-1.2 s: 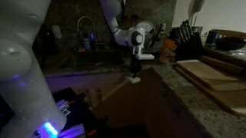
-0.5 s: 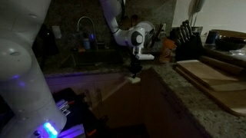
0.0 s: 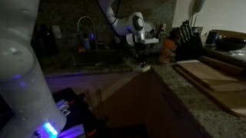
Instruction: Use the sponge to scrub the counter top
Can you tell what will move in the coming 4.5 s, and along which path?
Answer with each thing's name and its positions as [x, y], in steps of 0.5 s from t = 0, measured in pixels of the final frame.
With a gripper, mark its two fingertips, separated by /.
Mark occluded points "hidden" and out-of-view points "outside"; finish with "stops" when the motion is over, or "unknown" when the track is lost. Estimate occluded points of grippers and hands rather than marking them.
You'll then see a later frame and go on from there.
pale yellow sponge: [142, 69] [157, 43] [153, 39] [138, 52] [132, 60] [127, 63] [119, 64] [108, 64] [106, 64] [117, 64]
gripper: [143, 68]/[142, 68] [159, 39]/[159, 39] [157, 34]/[157, 34] [139, 50]/[139, 50] [133, 61]/[132, 61] [126, 63]/[125, 63] [122, 64]/[122, 64] [108, 63]/[108, 63] [105, 63]/[105, 63] [123, 64]/[122, 64]

